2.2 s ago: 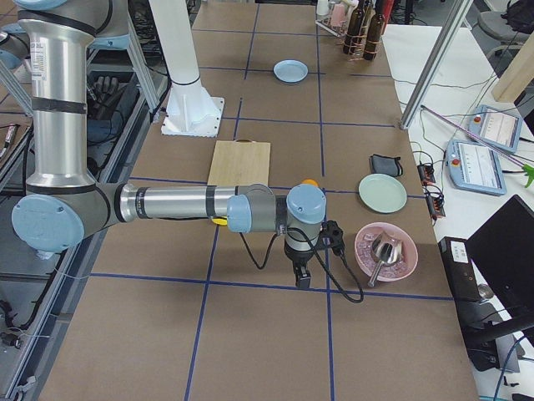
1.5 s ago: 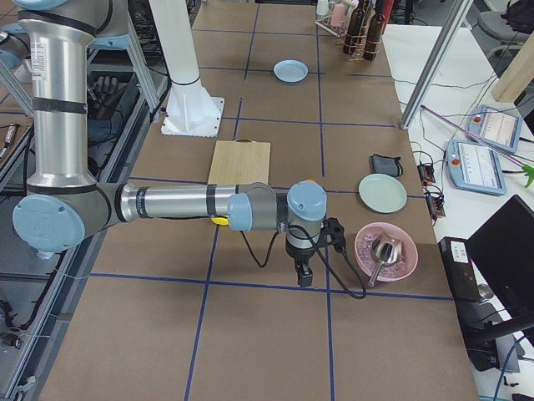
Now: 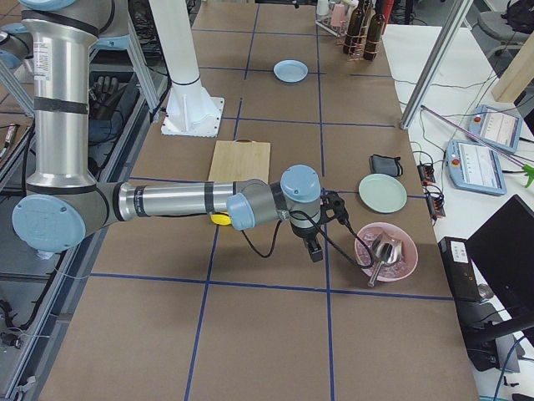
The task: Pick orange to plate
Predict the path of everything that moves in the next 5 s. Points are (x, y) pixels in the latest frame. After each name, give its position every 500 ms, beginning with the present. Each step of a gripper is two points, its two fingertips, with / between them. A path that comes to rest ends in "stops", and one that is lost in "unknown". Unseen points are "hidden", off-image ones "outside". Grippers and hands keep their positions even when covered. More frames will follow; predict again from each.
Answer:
light blue plate: (290, 71) (290, 71) (290, 71) (292, 71) (294, 72) (296, 73) (300, 80) (305, 109) (305, 114) (305, 119) (305, 120)
robot's left gripper: (306, 8)/(297, 12) (301, 32)/(296, 36) (294, 50)/(292, 55) (293, 57)/(292, 62) (296, 65)/(296, 68) (297, 66)/(297, 66) (304, 72)/(304, 72) (306, 98)/(306, 98) (301, 113)/(301, 113) (305, 111)/(305, 111) (306, 109)/(306, 109)

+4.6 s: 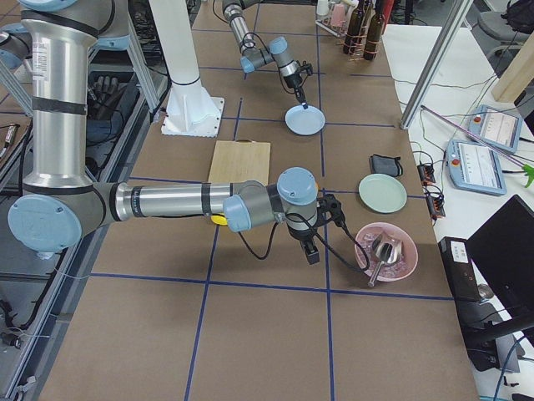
robot's left gripper: (306, 110)/(306, 110) (306, 108)/(306, 110) (309, 88)/(306, 94) (324, 41)/(317, 50) (323, 4)/(316, 13) outside outside stops
robot's right gripper: (300, 232)/(311, 258) (300, 232)/(311, 258) (300, 232)/(311, 258) (303, 219)/(316, 244) (303, 209)/(317, 232) (303, 205)/(316, 229) (309, 179)/(319, 201) (318, 160)/(326, 177) (315, 166)/(323, 181) (312, 175)/(319, 190) (308, 180)/(315, 195)

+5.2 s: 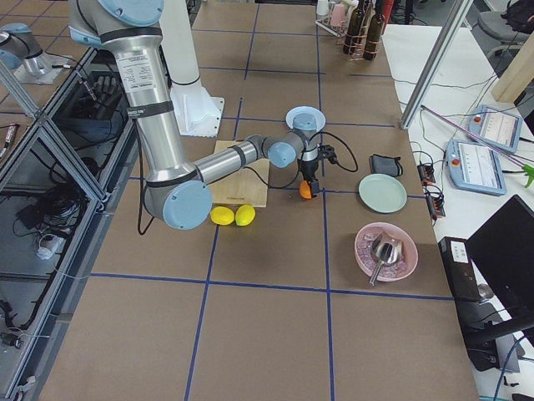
orange: (309, 189) (311, 181) (310, 160) (308, 131) (307, 113) (306, 115) (305, 117) (305, 119) hidden hidden hidden
robot's right gripper: (307, 182)/(314, 197) (307, 183)/(313, 194) (311, 152)/(316, 163) (310, 118)/(312, 127) (305, 113)/(306, 121) (304, 117)/(305, 124) (306, 114)/(307, 123) (325, 109)/(329, 120) (347, 130)/(356, 146) (350, 168)/(360, 187) (318, 226)/(324, 251)

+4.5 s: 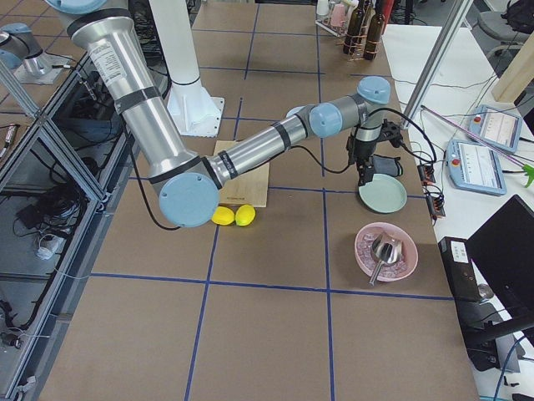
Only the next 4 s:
robot's right gripper: (351, 165)/(361, 184) (321, 222)/(327, 248) (295, 251)/(297, 281) (289, 257)/(289, 286) (288, 257)/(288, 287) (287, 258)/(287, 288) (284, 261)/(283, 291) stops

